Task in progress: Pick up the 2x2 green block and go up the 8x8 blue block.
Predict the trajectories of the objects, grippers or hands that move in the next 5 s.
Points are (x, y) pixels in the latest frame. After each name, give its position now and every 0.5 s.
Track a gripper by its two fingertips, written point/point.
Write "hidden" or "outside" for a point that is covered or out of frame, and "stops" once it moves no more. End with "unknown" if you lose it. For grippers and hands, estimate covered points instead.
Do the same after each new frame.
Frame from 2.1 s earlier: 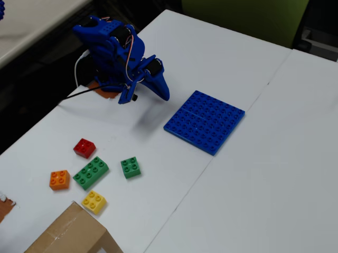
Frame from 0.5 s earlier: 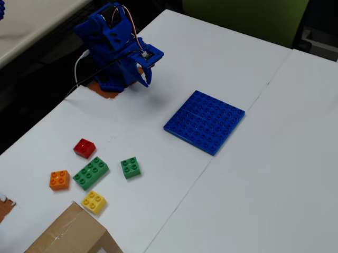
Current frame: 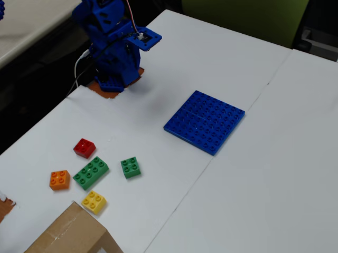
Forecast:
green 2x2 block: (130, 168) (130, 168) (130, 168) (130, 168) (130, 168) (130, 168) (126, 169) (129, 135) (133, 100) (151, 54) (192, 17)
blue robot gripper: (133, 70)/(138, 66) (128, 83)/(144, 74) (124, 110)/(146, 101) (120, 138)/(149, 128) (118, 162)/(150, 151) (120, 168)/(147, 158) (119, 171)/(135, 167) (122, 138)/(138, 131) (125, 106)/(141, 96) (143, 62)/(157, 46) (184, 28)/(196, 7)

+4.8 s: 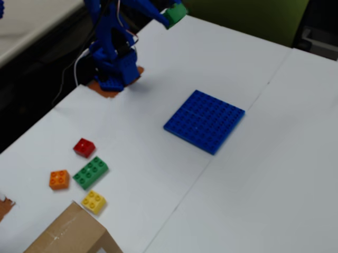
green 2x2 block: (175, 15) (217, 21) (213, 70) (210, 77) (208, 79) (206, 80) (205, 80) (204, 82) stops
blue robot gripper: (167, 25)/(180, 5) (210, 33)/(220, 11) (206, 78)/(218, 63) (203, 85)/(213, 71) (201, 87)/(211, 73) (199, 88)/(209, 73) (198, 88)/(208, 74) (197, 89)/(207, 75) stops

